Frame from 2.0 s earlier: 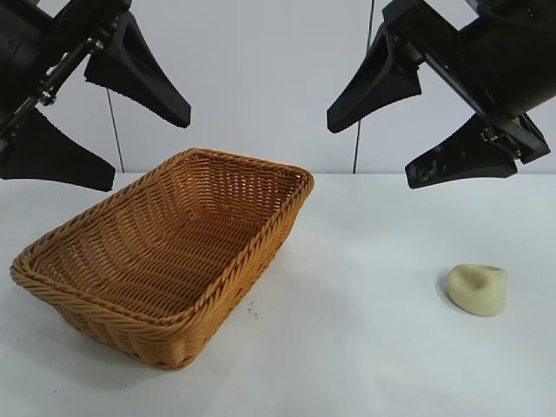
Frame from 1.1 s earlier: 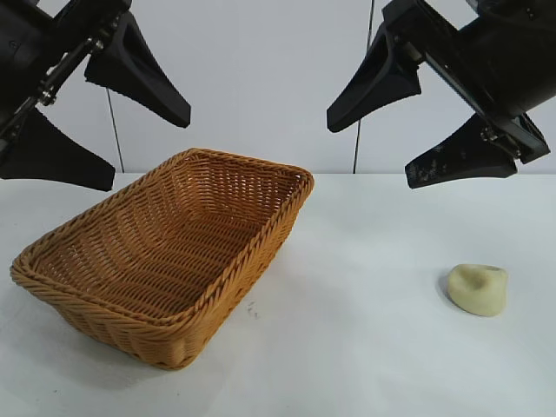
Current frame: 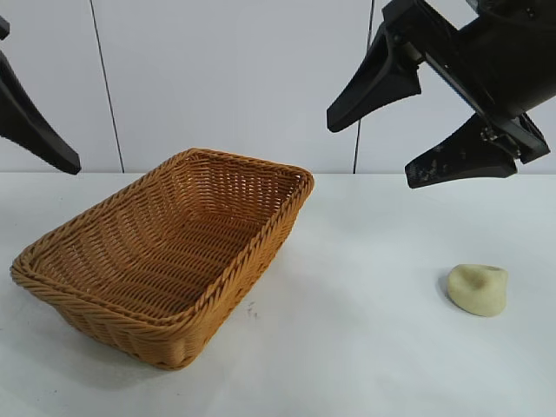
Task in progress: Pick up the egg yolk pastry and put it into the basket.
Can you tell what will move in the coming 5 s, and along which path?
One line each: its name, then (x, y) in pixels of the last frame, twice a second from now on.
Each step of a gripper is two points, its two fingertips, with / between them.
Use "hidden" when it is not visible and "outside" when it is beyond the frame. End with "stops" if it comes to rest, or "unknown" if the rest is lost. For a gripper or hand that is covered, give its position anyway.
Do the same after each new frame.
brown wicker basket: (165, 255) (165, 255) (165, 255) (165, 255) (165, 255) (165, 255) (171, 258) (196, 253) (224, 238) (242, 258) (250, 270)
robot's left gripper: outside/(50, 186) outside/(61, 217) (8, 284)/(80, 227) (68, 320)/(129, 270) (44, 308)/(99, 260) (73, 344)/(123, 296) (79, 355)/(102, 333) (90, 323)/(98, 316) (97, 258)/(106, 254) (125, 251)/(133, 249) (132, 279)/(140, 277)

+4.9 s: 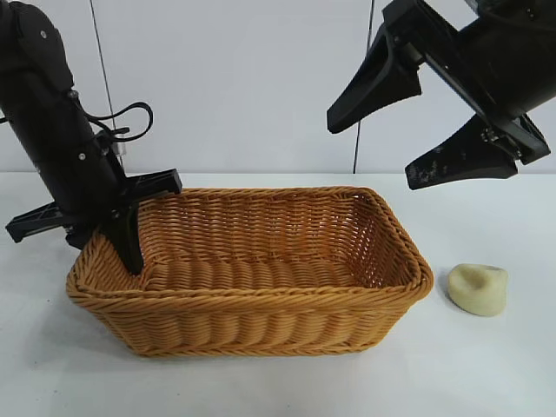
robot's left gripper: (132, 278)/(139, 275) (124, 282)/(152, 274) (100, 236)/(155, 220) (18, 171)/(76, 168) outside outside outside stops
robot's right gripper: (353, 150)/(404, 182) (353, 150)/(404, 182) (353, 150)/(404, 182) (353, 150)/(404, 182) (353, 150)/(404, 182) (353, 150)/(404, 182) (353, 150)/(404, 182) (355, 157)/(407, 188) (423, 156)/(483, 168) (504, 218)/outside (496, 265)/(554, 267)

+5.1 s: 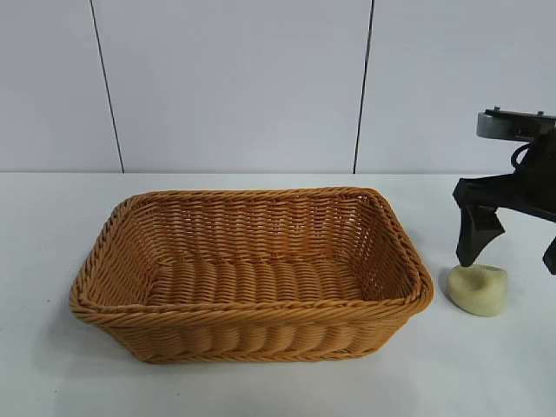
pale yellow egg yolk pastry: (477, 289) (479, 289) (482, 288) (456, 255) (402, 199) (327, 161) (276, 229) (269, 274) stops
robot's right gripper: (489, 271)/(546, 273) (485, 284)/(530, 286) (499, 283)/(515, 284) (509, 279)/(509, 279) (501, 158)/(501, 158) (335, 148)/(335, 148) (280, 257)/(280, 257) (251, 237)/(293, 231) (297, 125)/(342, 116) (435, 108)/(483, 103) (510, 111)/outside

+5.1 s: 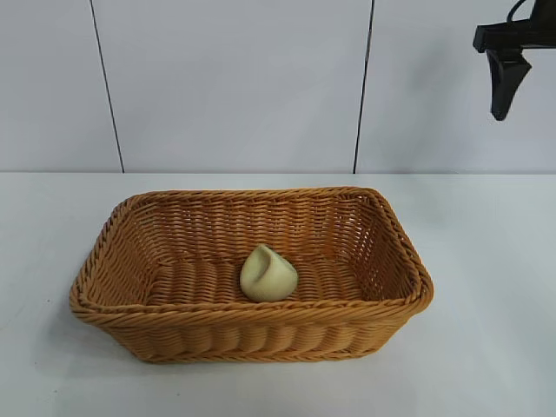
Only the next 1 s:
robot's right gripper: (524, 119)/outside outside outside

